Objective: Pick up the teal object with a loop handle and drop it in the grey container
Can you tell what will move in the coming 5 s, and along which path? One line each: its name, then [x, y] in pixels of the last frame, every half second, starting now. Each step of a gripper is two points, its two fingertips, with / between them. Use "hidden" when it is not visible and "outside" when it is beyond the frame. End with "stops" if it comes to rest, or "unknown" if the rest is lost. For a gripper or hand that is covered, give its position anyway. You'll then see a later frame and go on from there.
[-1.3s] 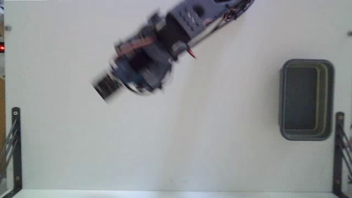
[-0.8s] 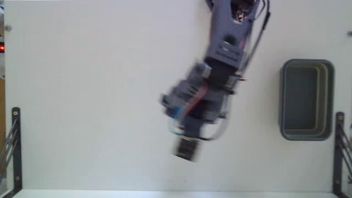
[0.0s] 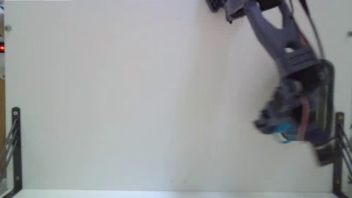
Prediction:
teal cup with loop handle: [289, 128] [296, 117] [303, 107] [306, 98] stops
gripper: [296, 126]/[284, 101] [327, 112]/[309, 90] [330, 109]/[298, 72] [331, 110]/[296, 68] [332, 109]/[296, 68] [332, 109]/[296, 68] [332, 109]/[296, 68] [332, 109]/[296, 68] [318, 110]/[287, 67] [294, 110]/[271, 63] [270, 101]/[255, 54]

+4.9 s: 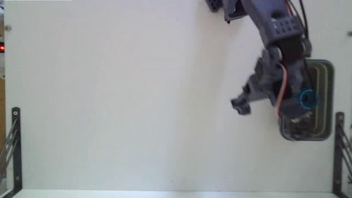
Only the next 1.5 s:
gripper: [274, 104]/[257, 56] [254, 94]/[245, 47] [243, 87]/[239, 41] [240, 86]/[238, 40]

